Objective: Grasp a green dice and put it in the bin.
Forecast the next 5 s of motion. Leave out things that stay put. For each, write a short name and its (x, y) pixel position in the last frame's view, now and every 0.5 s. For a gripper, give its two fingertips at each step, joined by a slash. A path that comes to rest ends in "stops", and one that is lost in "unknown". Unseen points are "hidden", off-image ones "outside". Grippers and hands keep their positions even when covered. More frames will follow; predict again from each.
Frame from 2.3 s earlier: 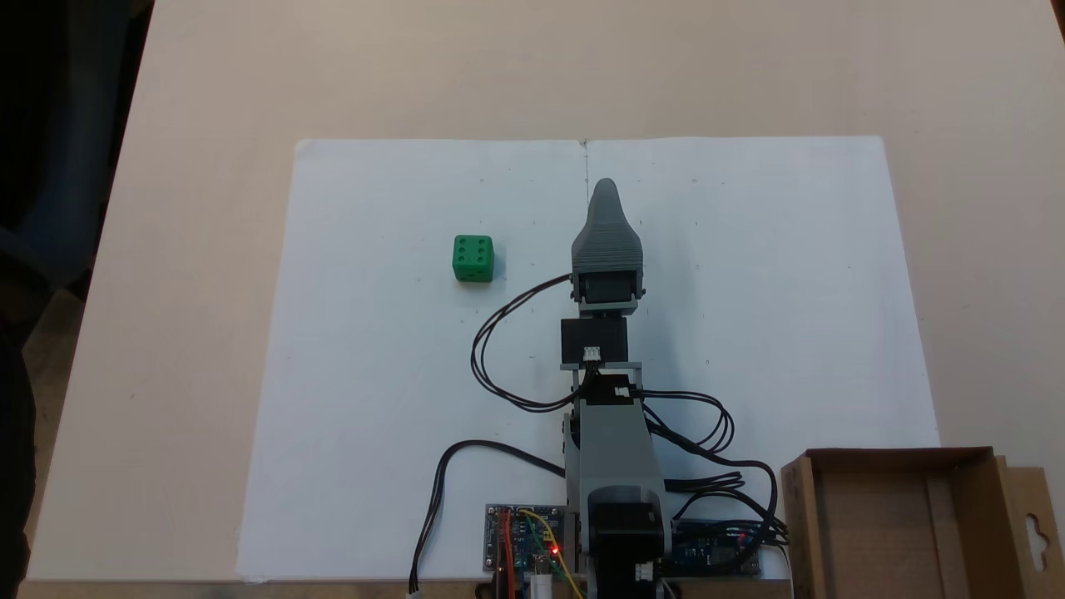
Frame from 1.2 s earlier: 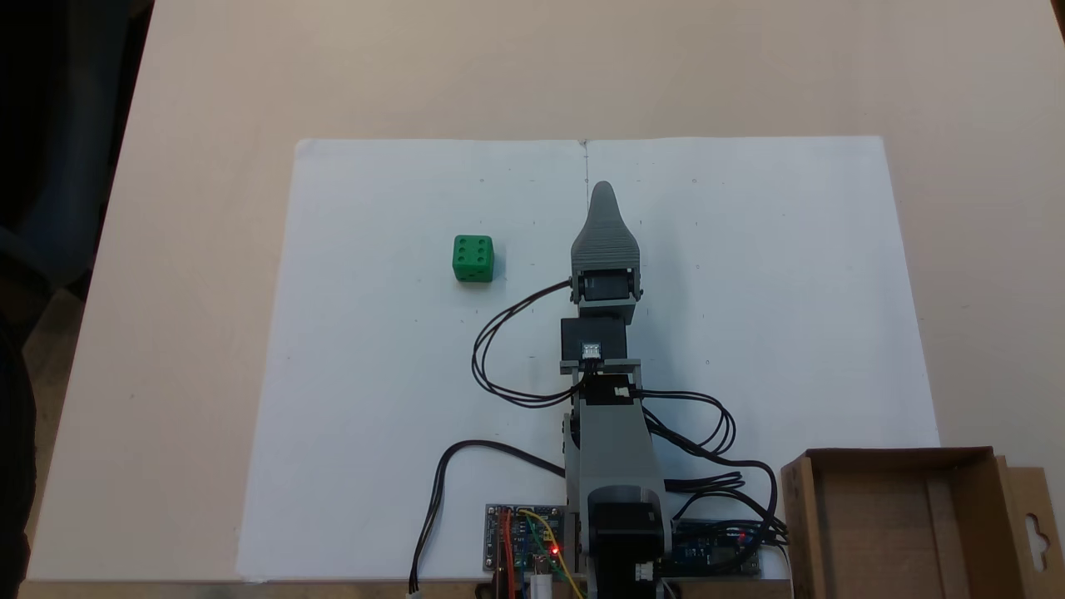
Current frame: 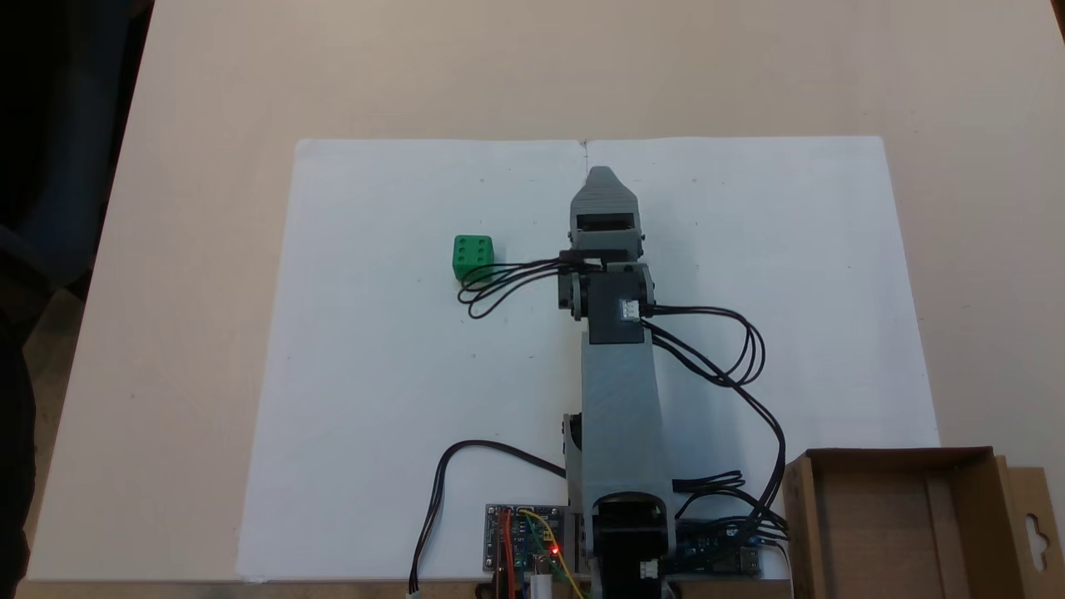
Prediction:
gripper: (600, 95)/(596, 152) (522, 107)/(551, 167) (436, 131)/(484, 174) (433, 142)/(483, 177) (399, 164)/(451, 192) (391, 183)/(443, 206) (388, 192)/(440, 212) (389, 199)/(440, 218) (390, 200)/(439, 218) (398, 203)/(438, 218) (411, 208)/(437, 218)

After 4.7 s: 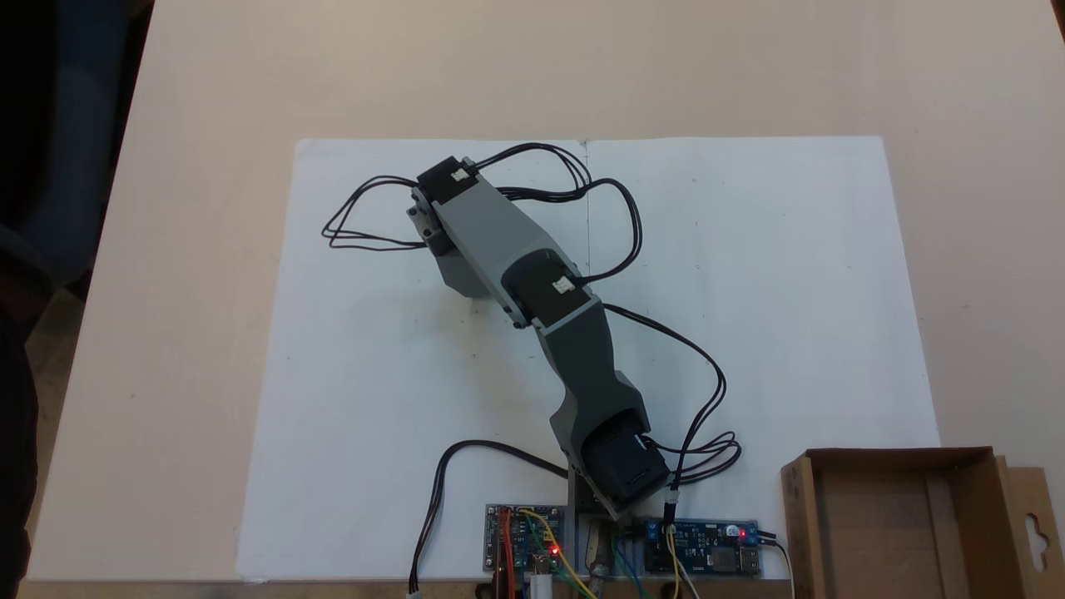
gripper: (399, 204)/(438, 219) (412, 204)/(438, 215) (538, 103)/(558, 125) (835, 108)/(825, 144) (1058, 327)/(1012, 340) outside/(1063, 492) outside/(1043, 547) outside (999, 81)/(950, 139) outside/(709, 33) (611, 44)/(610, 96)

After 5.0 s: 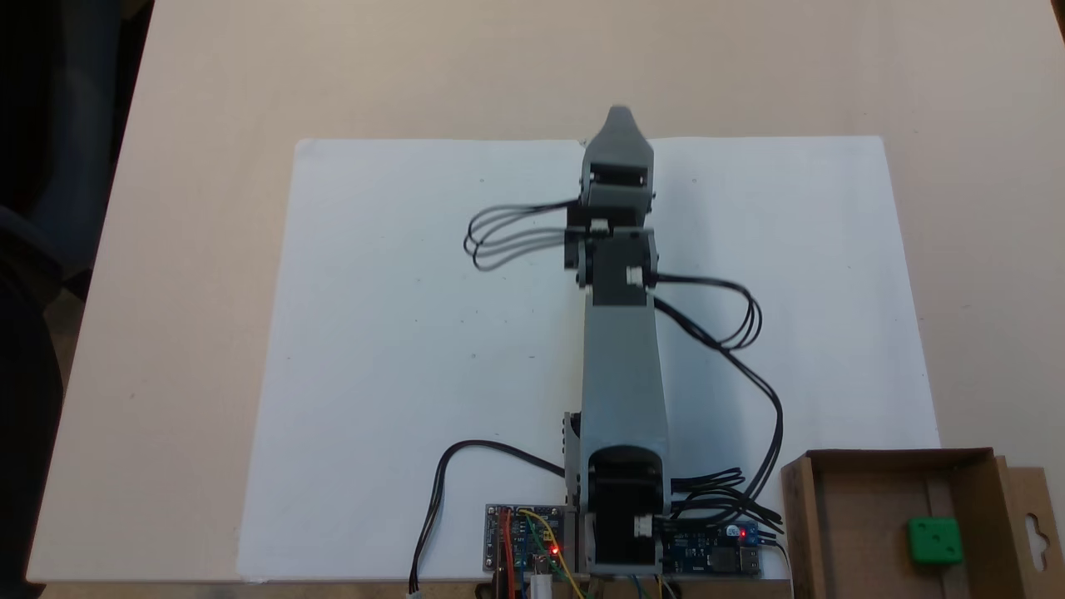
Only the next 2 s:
gripper: (611, 44)/(610, 96) (603, 163)/(603, 202) (606, 189)/(601, 215) (611, 187)/(605, 200) (616, 200)/(609, 196)

